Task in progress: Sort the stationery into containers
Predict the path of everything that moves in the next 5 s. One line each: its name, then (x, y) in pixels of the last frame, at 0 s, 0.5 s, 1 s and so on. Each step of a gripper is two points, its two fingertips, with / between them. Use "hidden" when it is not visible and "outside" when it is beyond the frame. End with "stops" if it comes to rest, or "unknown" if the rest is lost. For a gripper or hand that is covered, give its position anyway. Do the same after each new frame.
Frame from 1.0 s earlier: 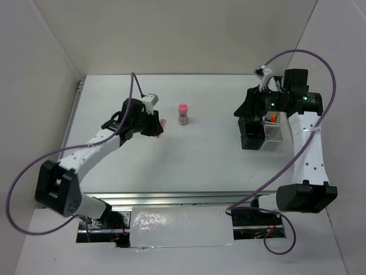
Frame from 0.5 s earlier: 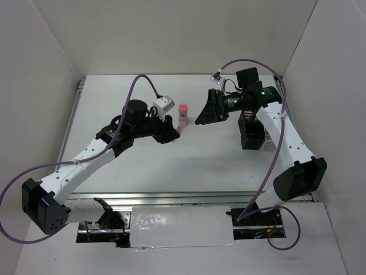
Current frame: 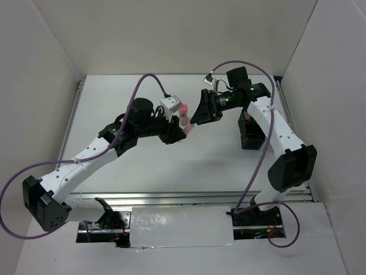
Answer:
pink eraser: (185, 132) (187, 133) (225, 119) (266, 122) (277, 129) (273, 135) hidden hidden hidden (271, 138) (271, 138)
robot's left gripper: (183, 131)/(187, 135) (186, 131)/(189, 135) (178, 124)/(191, 137) (151, 118)/(166, 125) (150, 120)/(165, 127) (147, 121)/(163, 126) (151, 123)/(163, 128) stops
robot's right gripper: (190, 122)/(196, 123) (187, 128)/(189, 128) (207, 119)/(209, 119) (276, 120)/(279, 120) (280, 122)/(283, 122) (270, 119)/(280, 119) (214, 94)/(218, 92) (190, 97)/(193, 94) (185, 104)/(187, 99) (182, 110)/(184, 105) (182, 110)/(183, 104)

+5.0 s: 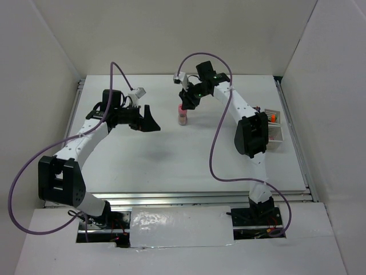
clear tube with pink cap: (183, 114) (182, 115) (183, 118) (187, 118) (206, 114) (240, 122) (257, 125) (258, 126) (256, 130) (254, 132) (254, 135)
robot's right gripper: (182, 109)/(183, 104) (182, 108)/(183, 104) (182, 107)/(182, 107) (184, 108)/(184, 107) (213, 100)/(213, 100) (256, 112)/(256, 111) (265, 115)/(265, 115) (265, 116)/(266, 116) (258, 124)/(259, 124) (258, 125)/(259, 125) (254, 126)/(260, 125)

